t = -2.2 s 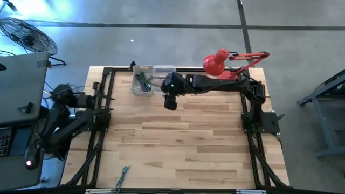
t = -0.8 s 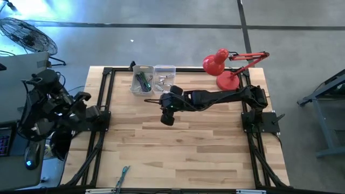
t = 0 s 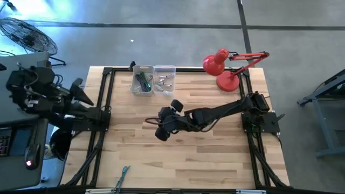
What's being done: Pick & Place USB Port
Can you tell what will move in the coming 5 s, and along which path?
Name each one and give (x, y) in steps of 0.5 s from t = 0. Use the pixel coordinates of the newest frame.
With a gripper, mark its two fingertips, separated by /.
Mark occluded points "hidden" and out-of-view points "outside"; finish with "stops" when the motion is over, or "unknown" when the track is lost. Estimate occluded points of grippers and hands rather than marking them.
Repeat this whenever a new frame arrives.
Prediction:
robot's left gripper: (95, 106)/(92, 112) (93, 82)/(92, 90) (100, 104)/(95, 110) (112, 113)/(106, 120) (117, 125)/(111, 131) (118, 130)/(114, 136) (122, 150)/(115, 158) (125, 161)/(119, 171) (127, 171)/(125, 183) (126, 171)/(127, 181) (119, 168)/(123, 177)
robot's right gripper: (156, 119)/(159, 113) (151, 130)/(154, 124) (150, 139)/(153, 133) (151, 143)/(154, 137) (153, 150)/(156, 144) (155, 153)/(157, 146) (161, 163)/(163, 155) (167, 172)/(167, 165) (171, 178)/(171, 170) (173, 181)/(172, 174) (178, 180)/(175, 173)

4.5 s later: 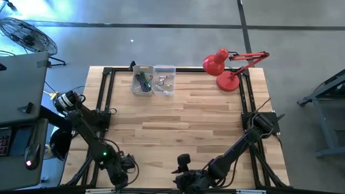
teal USB cable: (122, 179) (122, 179) (122, 179) (122, 179) (122, 179) (122, 179) (122, 179) (120, 178) (116, 175) hidden hidden
robot's left gripper: (126, 171)/(127, 181) (119, 168)/(123, 177) (118, 166)/(123, 175) (122, 167)/(126, 176) (125, 166)/(128, 175) (127, 165)/(130, 174) (125, 165)/(128, 174) (123, 165)/(125, 170) (124, 164)/(124, 164) (140, 136)/(140, 136) (139, 90)/(139, 90)
robot's right gripper: (173, 181)/(172, 174) (178, 180)/(175, 173) (180, 180)/(177, 174) (181, 181)/(178, 175) (180, 181)/(177, 175) (180, 182)/(177, 176) (181, 182)/(177, 176) (180, 182)/(177, 176) (180, 181)/(177, 175) (180, 169)/(178, 163) (185, 157)/(183, 152)

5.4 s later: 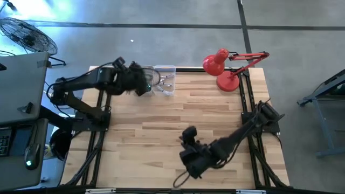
teal USB cable: (132, 86) (139, 80) (140, 81) stops
robot's left gripper: (137, 71)/(137, 71) (149, 62)/(149, 62) (145, 67)/(145, 67) (144, 70)/(144, 70) (141, 71)/(143, 73) (153, 63)/(156, 67) (155, 52)/(157, 58) (134, 66)/(135, 66) (119, 75)/(119, 75) (128, 87)/(128, 87) (131, 100)/(131, 100)
robot's right gripper: (182, 142)/(180, 137) (183, 122)/(181, 116) (187, 112)/(185, 106) (187, 111)/(186, 104) (188, 114)/(186, 107) (194, 107)/(192, 101) (219, 83)/(219, 75) (237, 76)/(238, 76) (262, 78)/(262, 78) (286, 90)/(286, 90) (253, 102)/(253, 102)

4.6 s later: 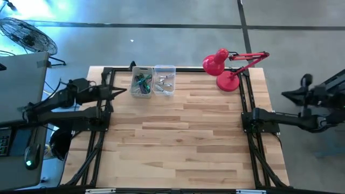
robot's left gripper: (128, 89)/(128, 89) (133, 103)/(133, 103) (138, 106)/(138, 106) (139, 102)/(139, 102) (139, 105)/(139, 105) (139, 105)/(139, 105) (139, 106)/(139, 106) stops
robot's right gripper: (282, 93)/(282, 93) (248, 103)/(248, 103) (233, 98)/(233, 98) (225, 98)/(225, 98) (218, 100)/(218, 100) (215, 106)/(215, 106) (214, 112)/(214, 112) (215, 114)/(215, 114) stops

